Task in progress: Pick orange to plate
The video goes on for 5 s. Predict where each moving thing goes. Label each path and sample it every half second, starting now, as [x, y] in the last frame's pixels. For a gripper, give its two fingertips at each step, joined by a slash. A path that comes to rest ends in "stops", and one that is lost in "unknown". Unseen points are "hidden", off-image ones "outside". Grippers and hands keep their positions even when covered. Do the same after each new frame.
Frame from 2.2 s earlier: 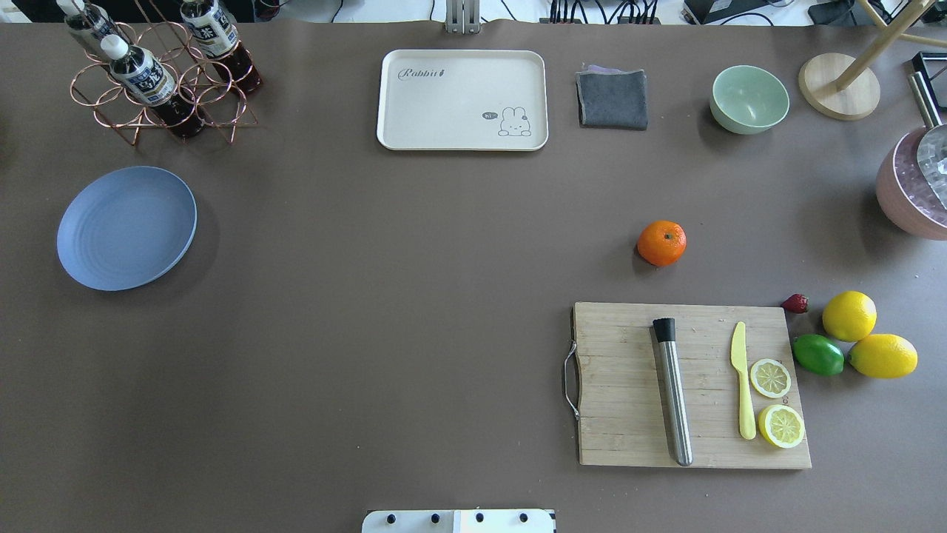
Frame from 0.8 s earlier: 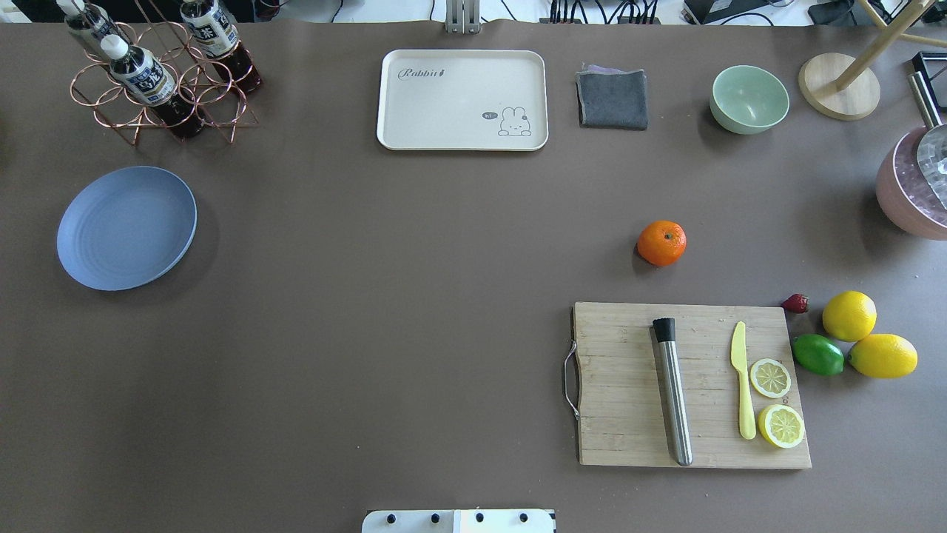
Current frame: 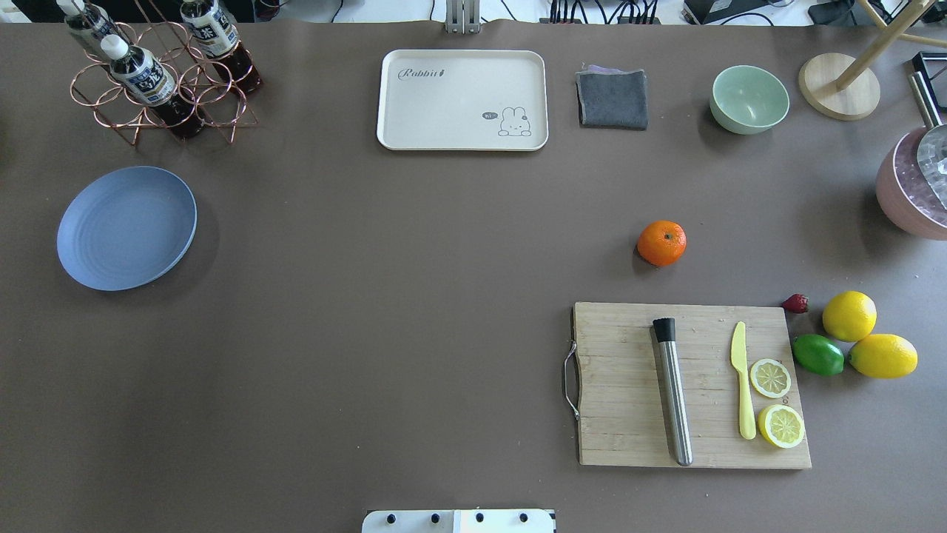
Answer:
blue plate: [127, 228] [127, 228] [127, 228] [127, 228] [127, 228] [127, 228] [133, 230] [141, 233] [148, 235] [209, 230] [280, 224]
robot's left gripper: outside outside outside outside outside outside [27, 204]/[66, 216] [62, 227]/[101, 237] [91, 230]/[101, 232] [110, 209]/[112, 210] [144, 181]/[146, 180]
robot's right gripper: outside outside outside outside outside [914, 119]/outside [860, 105]/[919, 111] [836, 112]/[894, 117] [815, 114]/[872, 121] [807, 114]/[864, 121] [785, 121]/[842, 128]

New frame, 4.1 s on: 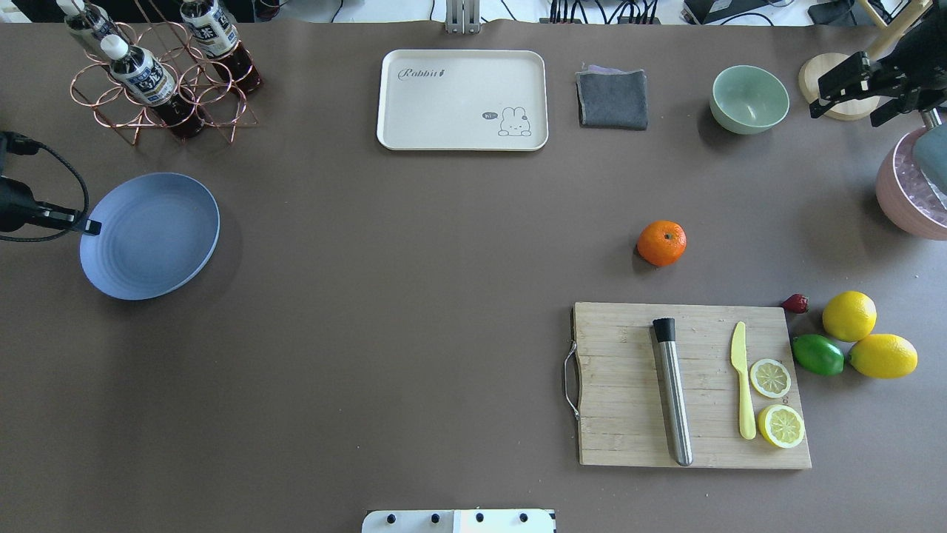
blue plate: [149, 235] [220, 229] [291, 224] [362, 218] [445, 251] [466, 254] stops
robot's left gripper: [96, 229]/[101, 230] [111, 204]/[113, 204] [161, 185]/[163, 184] [289, 220]/[291, 219] [376, 258]/[379, 258] [404, 259]/[406, 258] [397, 258]/[408, 255] [352, 228]/[404, 218] [296, 190]/[350, 189] [285, 182]/[339, 180] [284, 181]/[338, 180]
robot's right gripper: [814, 114]/[871, 122] [804, 115]/[861, 121] [780, 122]/[837, 129] [743, 127]/[800, 135] [722, 139]/[778, 148] [716, 144]/[772, 153] [707, 149]/[761, 157] [685, 168]/[738, 176] [652, 201]/[705, 204] [639, 225]/[691, 225] [637, 236]/[689, 237]

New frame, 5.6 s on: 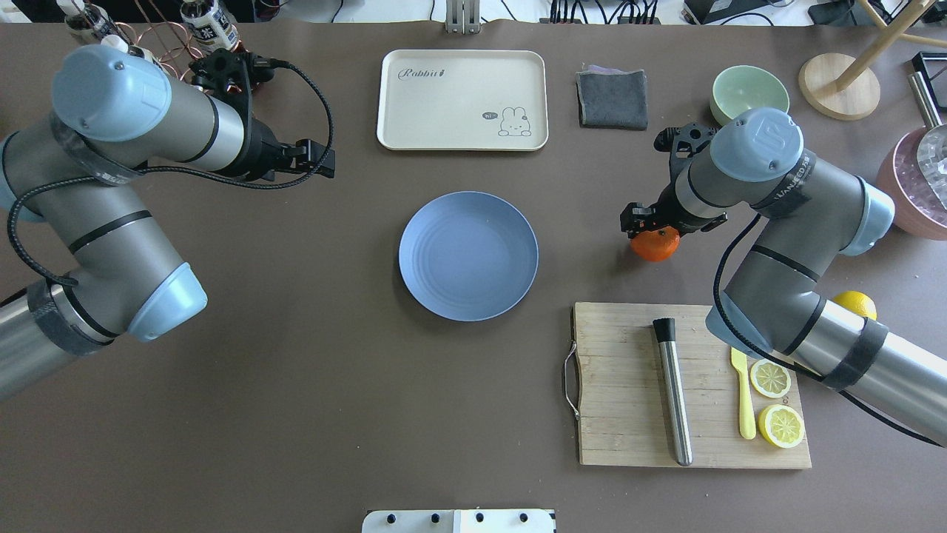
orange: [654, 238] [617, 231] [568, 240] [520, 245] [473, 250] [467, 257] stops
robot's left gripper: [276, 173]/[331, 170] [197, 148]/[251, 158] [95, 132]/[149, 155] [41, 144]/[98, 165] [27, 146]/[86, 165] [26, 147]/[84, 165] [25, 148]/[83, 167] outside/[7, 182] outside outside outside
robot's right gripper: [632, 232]/[674, 232] [586, 222]/[630, 225] [509, 243]/[553, 248] [468, 243]/[511, 247] [451, 241]/[494, 243] [449, 251]/[492, 253] [433, 237]/[487, 243] [492, 189]/[555, 198] [703, 161]/[771, 162] [927, 160]/outside outside

